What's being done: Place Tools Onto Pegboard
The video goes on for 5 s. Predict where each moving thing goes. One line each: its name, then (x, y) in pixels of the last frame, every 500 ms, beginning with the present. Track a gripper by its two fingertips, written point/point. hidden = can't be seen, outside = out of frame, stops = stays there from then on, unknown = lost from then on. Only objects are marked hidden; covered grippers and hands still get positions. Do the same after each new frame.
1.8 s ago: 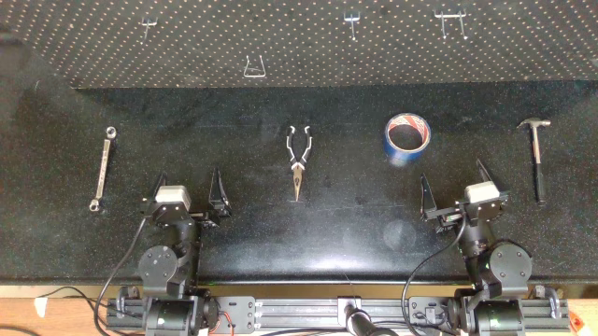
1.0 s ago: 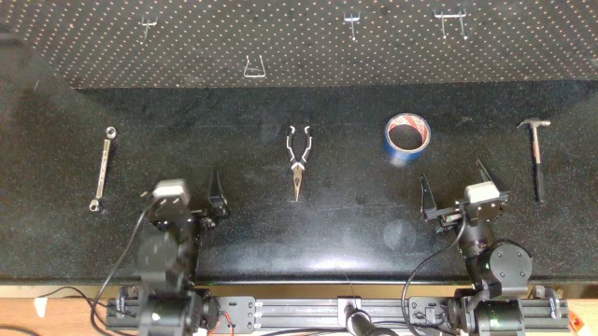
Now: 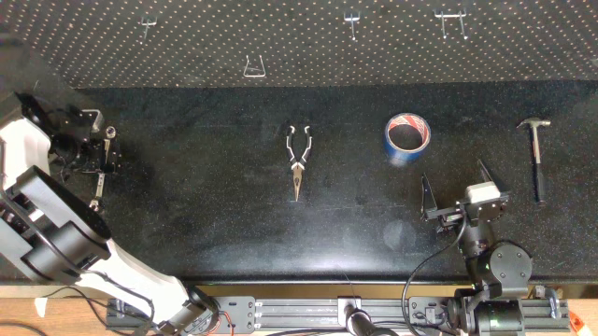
silver double-ended wrench: (103, 169) (103, 169) (112, 119) (137, 93) (148, 79) (162, 60) (165, 56) stops
black and white pliers: (298, 161) (298, 161) (298, 161) (298, 161) (298, 161) (298, 161) (298, 161) (298, 161) (283, 131) (264, 93) (246, 56)
left gripper: (90, 166)/(121, 166) (98, 164)/(107, 165) (108, 124)/(118, 124) (134, 98)/(143, 98) (145, 84)/(154, 84) (113, 87)/(165, 82) (244, 127)/(289, 125) (287, 144)/(313, 144) (272, 120)/(296, 118) (251, 86)/(276, 82) (230, 52)/(257, 46)

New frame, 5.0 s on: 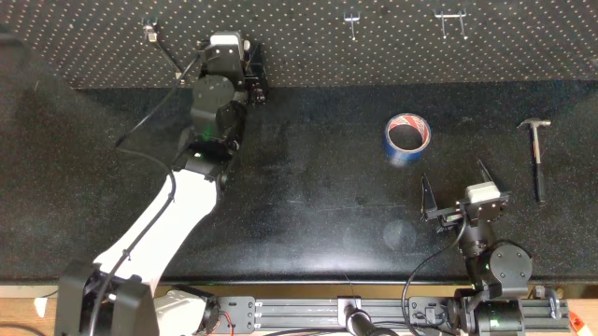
black and white pliers: (246, 56) (244, 62) (241, 67) stops
blue tape roll: (406, 137) (406, 137) (406, 137) (406, 137) hidden (366, 63) (362, 55) (356, 44) (352, 36) stops
black-handled claw hammer: (536, 158) (536, 158) (536, 158) (536, 158) (536, 158) (536, 158) (536, 158) (536, 158) (523, 143) (489, 107) (454, 72)
left gripper: (230, 52)/(257, 46) (197, 105)/(237, 99) (164, 157)/(218, 153) (164, 172)/(217, 169) stops
right gripper: (423, 174)/(479, 160) (423, 174)/(479, 160) (423, 174)/(479, 160) (428, 170)/(485, 165) (402, 150)/(453, 148) (361, 105)/(395, 93) (392, 108)/(421, 96) (467, 150)/(504, 148) (501, 162)/(538, 165) (474, 129)/(499, 130) (448, 95)/(460, 96)

